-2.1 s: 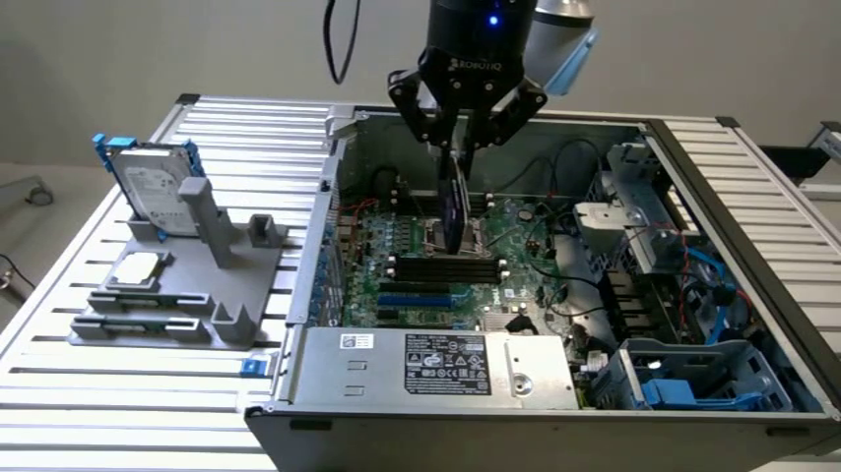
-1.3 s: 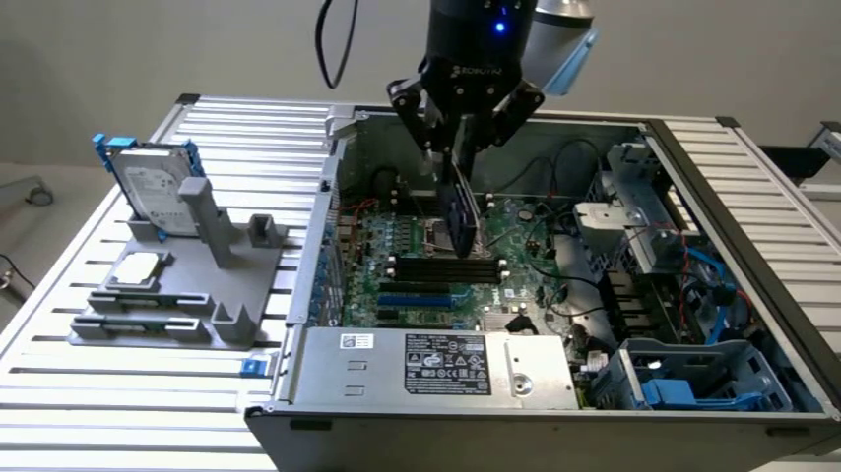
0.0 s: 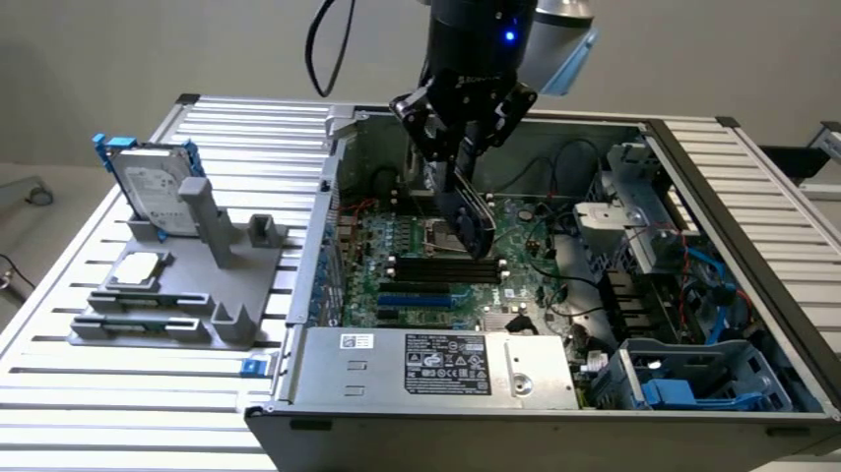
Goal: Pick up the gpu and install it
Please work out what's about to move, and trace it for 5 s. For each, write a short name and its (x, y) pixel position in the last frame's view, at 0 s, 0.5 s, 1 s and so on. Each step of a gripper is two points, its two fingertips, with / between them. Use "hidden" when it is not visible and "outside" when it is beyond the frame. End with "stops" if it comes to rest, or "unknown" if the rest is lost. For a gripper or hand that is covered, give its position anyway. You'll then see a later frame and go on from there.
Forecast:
gripper: (458, 182)/(444, 186) (458, 184)/(445, 189) (458, 186)/(446, 192) (458, 188)/(447, 195) (458, 191)/(448, 198) (457, 193)/(449, 201) (457, 195)/(450, 204) (457, 198)/(451, 206) (456, 200)/(451, 209) stops

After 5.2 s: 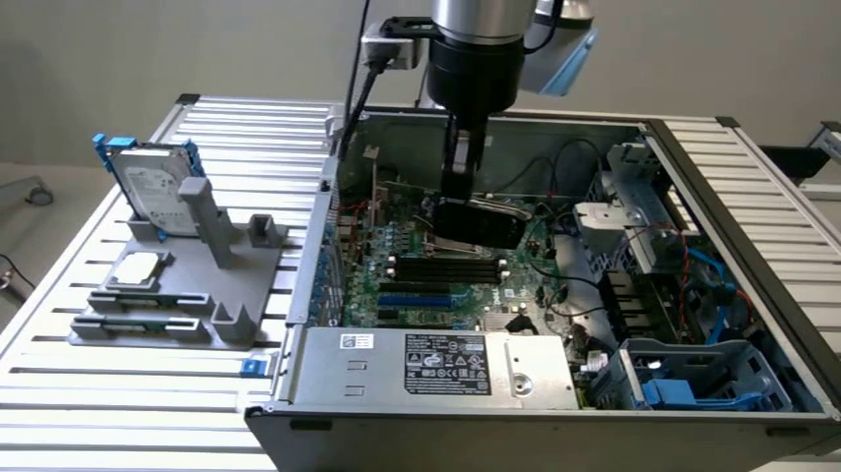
graphics card with black cooler: (447, 212) (446, 214) (444, 217) (440, 223) (437, 230) (434, 236) (432, 239) (432, 242) (432, 246) (429, 251) (427, 256)
gripper: (455, 204)/(454, 214) (454, 203)/(454, 214) (449, 205)/(449, 216) (445, 210)/(446, 221) (443, 218)/(444, 229) (441, 223)/(441, 234) (439, 227)/(439, 238) (439, 229)/(439, 240) (439, 233)/(439, 245) (436, 239)/(436, 251) (432, 245)/(433, 256)

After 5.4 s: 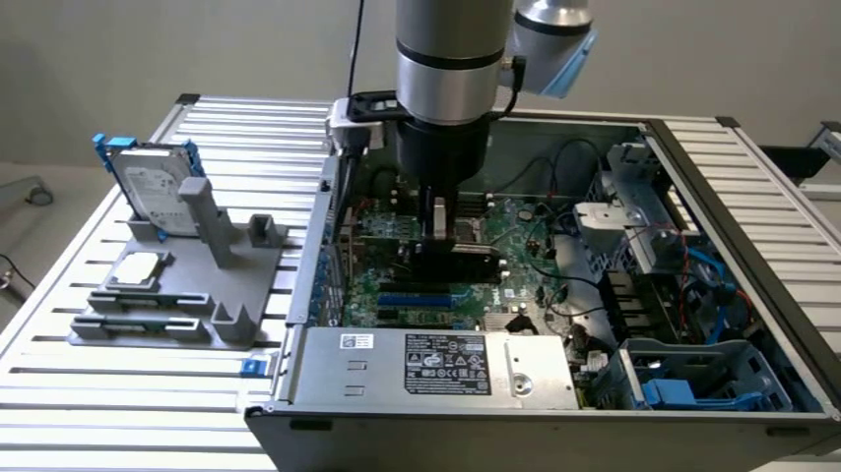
graphics card with black cooler: (426, 260) (424, 261) (422, 263) (420, 266) (418, 268) (417, 270) (415, 271) (413, 273) stops
gripper: (431, 247)/(431, 259) (430, 250)/(430, 261) (428, 253)/(428, 264) (426, 256)/(427, 268) (424, 258)/(425, 270) (423, 259)/(423, 271) (422, 261)/(422, 272) (420, 262)/(420, 274) stops

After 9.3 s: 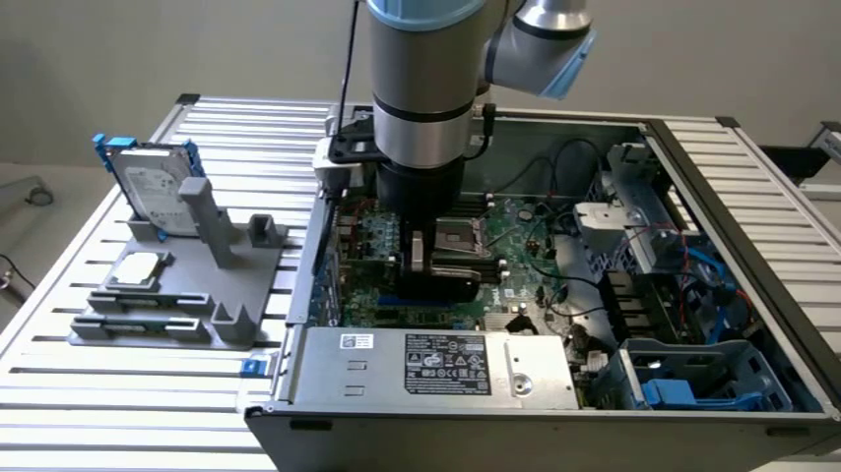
gripper: (414, 271)/(414, 282) (414, 271)/(415, 282) (417, 271)/(417, 282) (417, 271)/(417, 282) (416, 271)/(416, 282) (413, 271)/(413, 282) (413, 272)/(413, 283) (413, 273)/(413, 284) (413, 273)/(413, 285) (413, 269)/(413, 285) (413, 252)/(413, 279)

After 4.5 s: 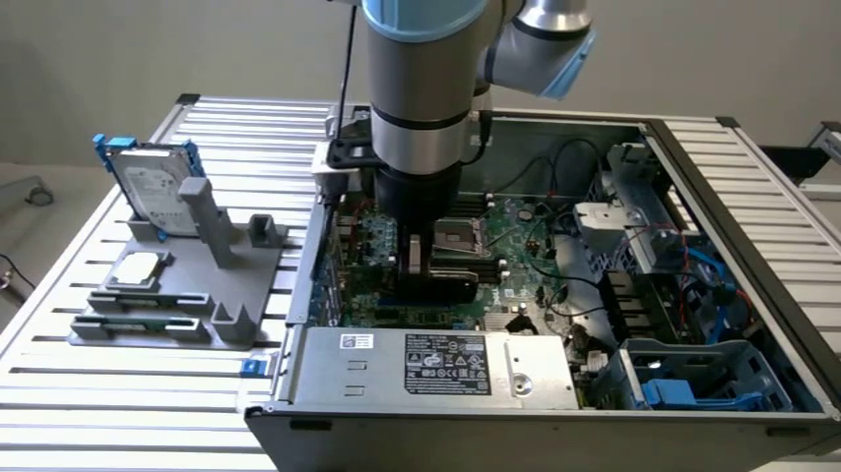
gripper: (413, 269)/(413, 285) (413, 252)/(413, 279) (414, 239)/(414, 266) (414, 242)/(414, 260) (414, 248)/(414, 254) (414, 251)/(414, 251) (414, 252)/(414, 252) (413, 256)/(413, 256) (410, 258)/(410, 258) (410, 262)/(410, 263) (409, 266)/(409, 266)

